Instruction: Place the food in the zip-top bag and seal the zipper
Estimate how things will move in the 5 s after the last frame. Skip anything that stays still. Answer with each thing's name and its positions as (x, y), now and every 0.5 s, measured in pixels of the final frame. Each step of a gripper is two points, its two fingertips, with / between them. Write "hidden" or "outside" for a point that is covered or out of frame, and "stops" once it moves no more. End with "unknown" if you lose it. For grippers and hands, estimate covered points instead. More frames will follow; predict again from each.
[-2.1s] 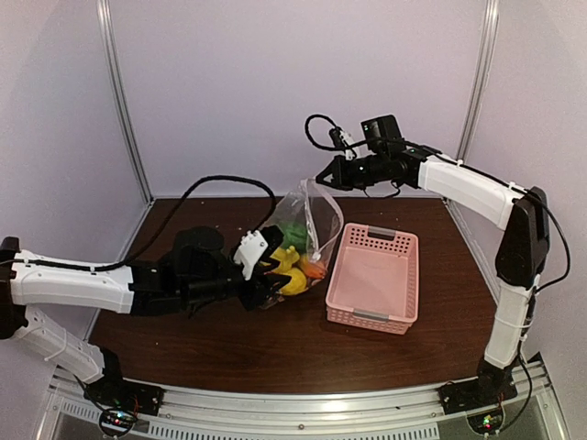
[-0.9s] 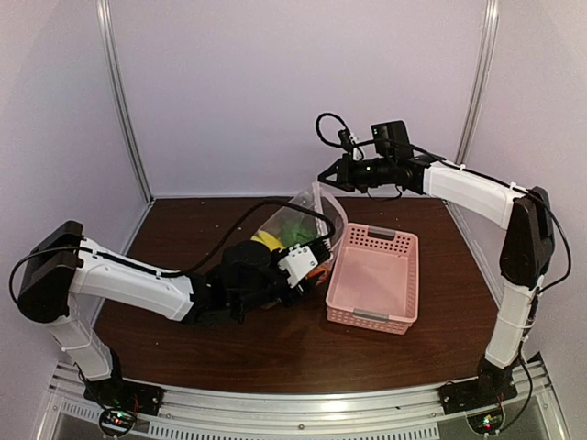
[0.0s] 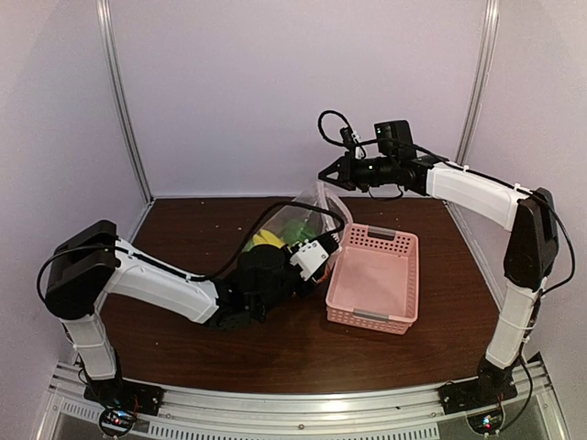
clear zip-top bag of toy food: (298, 247) (304, 250) (305, 250) (305, 249) (305, 248) (304, 247) (289, 236) (285, 256) (280, 264) (278, 261) (288, 223)
robot's left gripper: (317, 245)/(327, 257) (329, 249)/(339, 262) (336, 255)/(343, 267) (340, 254)/(346, 265) (335, 251)/(338, 256) (340, 251)/(340, 251) (294, 195)/(294, 195) (256, 239)/(256, 239) (242, 238)/(242, 238) (238, 237)/(238, 237) (233, 213)/(233, 213)
robot's right gripper: (321, 176)/(322, 176) (321, 175)/(322, 176) (360, 161)/(366, 165) (382, 162)/(388, 166) (385, 162)/(391, 165) (389, 158)/(396, 162) (387, 171)/(395, 163) (351, 209)/(350, 199) (323, 223)/(321, 216) (320, 221)/(320, 221) (351, 180)/(351, 179)

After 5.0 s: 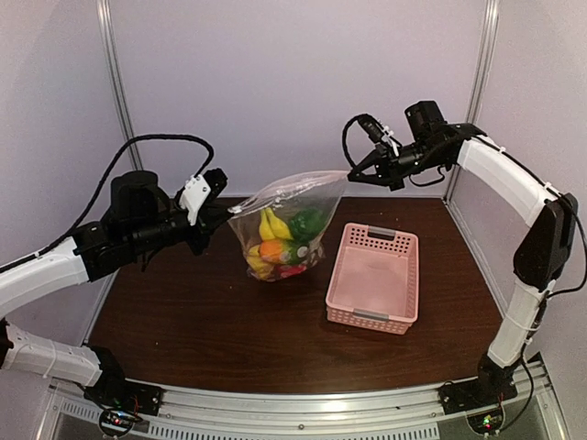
clear zip-top bag of toy food: (288, 222) (294, 242) (298, 255) (297, 255) (296, 255) (298, 258) (300, 260) stops
robot's left gripper: (232, 212)/(232, 212) (248, 235)/(251, 242) (252, 231)/(253, 235) (245, 232)/(246, 235) (242, 234)/(242, 234) (250, 234)/(250, 234) stops
robot's right gripper: (349, 179)/(349, 179) (360, 209)/(360, 209) (359, 209)/(359, 209) (359, 209)/(359, 209) (360, 210)/(359, 209) (312, 207)/(309, 187) (261, 217)/(261, 199) (252, 222)/(251, 206) (249, 228)/(248, 215) (248, 227)/(248, 225) (257, 229)/(257, 227)

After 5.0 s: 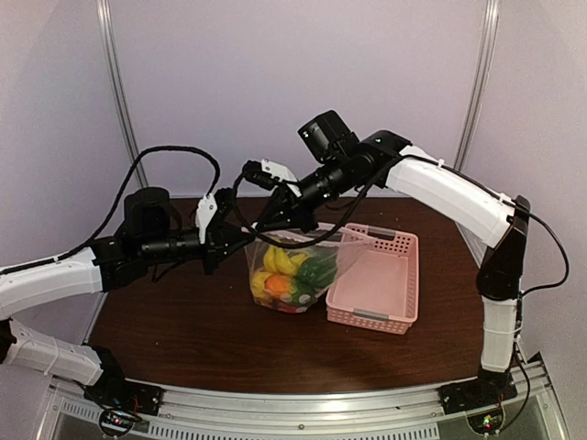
clear zip-top bag of toy food: (302, 264) (298, 259) (295, 258) (295, 258) (294, 258) (293, 248) (275, 213) (270, 268) (271, 279) stops
robot's left gripper: (253, 236)/(253, 236) (250, 231)/(250, 231) (248, 231)/(248, 231) (246, 230)/(246, 230) (245, 230)/(245, 230) (254, 216)/(254, 216) (241, 185)/(243, 187) (210, 244)/(218, 261) (185, 191)/(215, 209) (202, 192)/(218, 209) (273, 288)/(274, 318)
robot's right gripper: (260, 227)/(260, 226) (299, 219)/(299, 218) (337, 218)/(337, 217) (359, 219)/(359, 218) (363, 221)/(363, 220) (351, 205)/(351, 204) (331, 192)/(331, 191) (338, 299)/(332, 284) (380, 212)/(391, 189) (406, 197)/(426, 181) (389, 245)/(398, 227)

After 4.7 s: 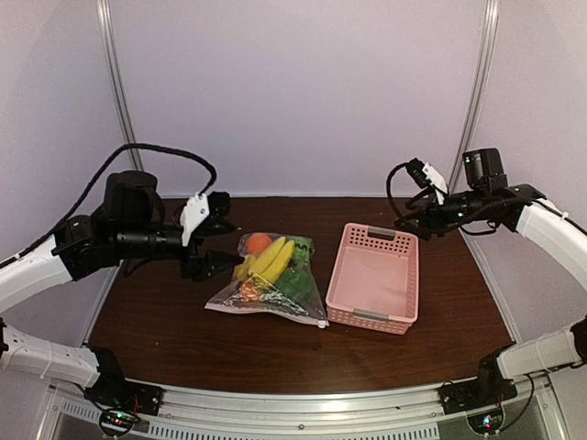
clear zip-top bag of toy food: (271, 279) (271, 279) (271, 279) (272, 279) (272, 278) (273, 270) (273, 259) stops
robot's left gripper: (236, 229)/(243, 260) (281, 297)/(280, 326) (287, 305)/(285, 316) (289, 298)/(288, 305) (284, 303)/(283, 306) (287, 251)/(287, 251) (280, 244)/(280, 244) (280, 243)/(280, 243) (281, 233)/(287, 244) (313, 219)/(319, 229) (316, 222)/(317, 225)
robot's right gripper: (395, 223)/(406, 206) (389, 245)/(397, 227) (388, 245)/(396, 227) (384, 247)/(391, 230) (384, 247)/(390, 231) (370, 249)/(371, 228) (335, 244)/(334, 226) (319, 240)/(319, 229) (315, 235)/(315, 235) stops

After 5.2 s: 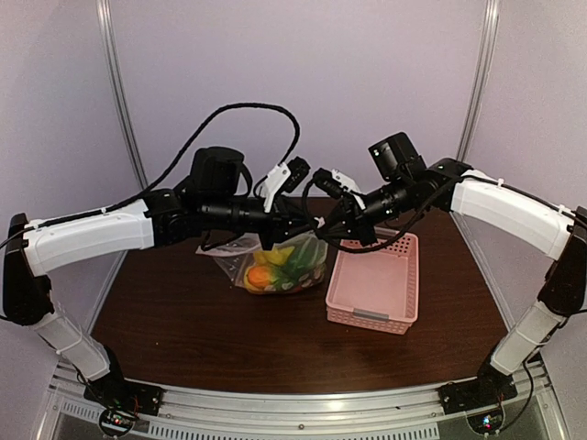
clear zip-top bag of toy food: (274, 258) (280, 258) (274, 266) (274, 269) (275, 268) (283, 261) (296, 256) (308, 249) (309, 245) stops
pink plastic basket: (373, 279) (373, 279) (373, 279) (373, 279) (373, 279) (373, 279) (376, 278) (383, 278) stops
robot's left gripper: (314, 221)/(316, 224) (302, 221)/(304, 224) (268, 234)/(269, 237) (263, 240)/(265, 242) (273, 242)/(274, 244) (272, 235)/(273, 238) (262, 230)/(263, 232) (249, 239)/(251, 241) (239, 238)/(249, 253) (241, 242)/(250, 254) (251, 232)/(254, 236)
robot's right gripper: (318, 235)/(318, 235) (322, 227)/(322, 227) (357, 190)/(357, 190) (331, 225)/(328, 211) (311, 242)/(310, 236) (318, 222)/(318, 222) (338, 202)/(338, 202) (352, 194)/(352, 194) (355, 190)/(355, 190) stops

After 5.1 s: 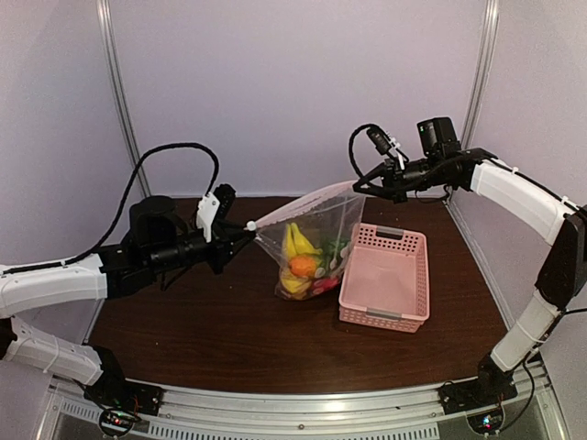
clear zip-top bag of toy food: (311, 241) (314, 244) (314, 249) (315, 249) (314, 252) (314, 254) stops
robot's left gripper: (251, 230)/(254, 234) (259, 231)/(259, 231) (264, 229)/(264, 229) (264, 232)/(264, 232) (261, 236)/(261, 236) (260, 238)/(260, 239) (259, 240)/(259, 240) (255, 236)/(255, 237) stops
robot's right gripper: (355, 188)/(355, 188) (346, 186)/(347, 174) (292, 223)/(291, 203) (268, 238)/(266, 219) (261, 234)/(259, 220) (262, 235)/(261, 228) (263, 235)/(263, 232) (300, 224)/(300, 222) (355, 217)/(355, 215) (371, 217)/(371, 215) (374, 217)/(374, 215)

